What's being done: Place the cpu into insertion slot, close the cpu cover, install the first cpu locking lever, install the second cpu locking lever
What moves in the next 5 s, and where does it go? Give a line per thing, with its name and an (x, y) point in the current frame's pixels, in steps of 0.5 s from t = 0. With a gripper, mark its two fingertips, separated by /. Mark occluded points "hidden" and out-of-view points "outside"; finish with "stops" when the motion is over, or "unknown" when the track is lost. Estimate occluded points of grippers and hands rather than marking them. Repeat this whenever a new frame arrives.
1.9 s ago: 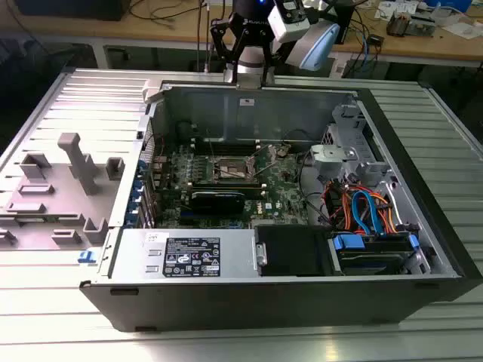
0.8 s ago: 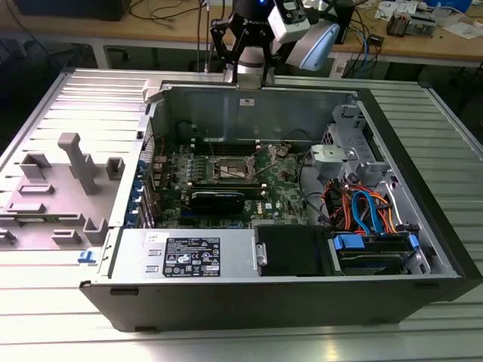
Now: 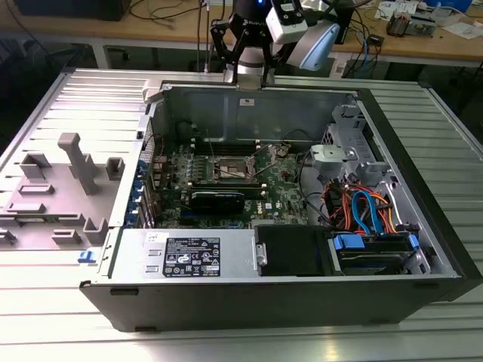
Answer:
silver CPU chip: (249, 82) (249, 84) (250, 85) (250, 87) (250, 88) (250, 88) (250, 89) (251, 90) (251, 94) (251, 97) (251, 99)
gripper: (261, 84)/(237, 82) (261, 86)/(237, 84) (261, 88)/(237, 85) (262, 89)/(237, 86) (262, 89)/(238, 86) (262, 89)/(238, 86) (263, 90)/(238, 86) (263, 92)/(239, 87) (263, 96)/(239, 91) (263, 100)/(239, 95) (263, 102)/(239, 97)

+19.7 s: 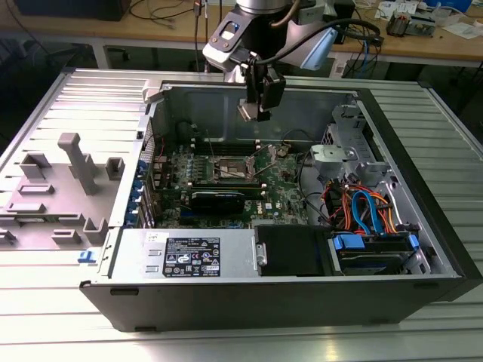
silver CPU chip: (252, 109) (252, 109) (252, 111) (251, 115) (250, 119) (250, 120) (250, 121) (250, 122) stops
gripper: (262, 120)/(253, 105) (261, 120)/(252, 105) (261, 120)/(252, 105) (258, 127)/(251, 112) (256, 129)/(250, 114) (255, 132)/(251, 117) (255, 132)/(251, 117) (255, 132)/(251, 117) (255, 132)/(251, 117) (253, 135)/(251, 120) (252, 136)/(250, 121)

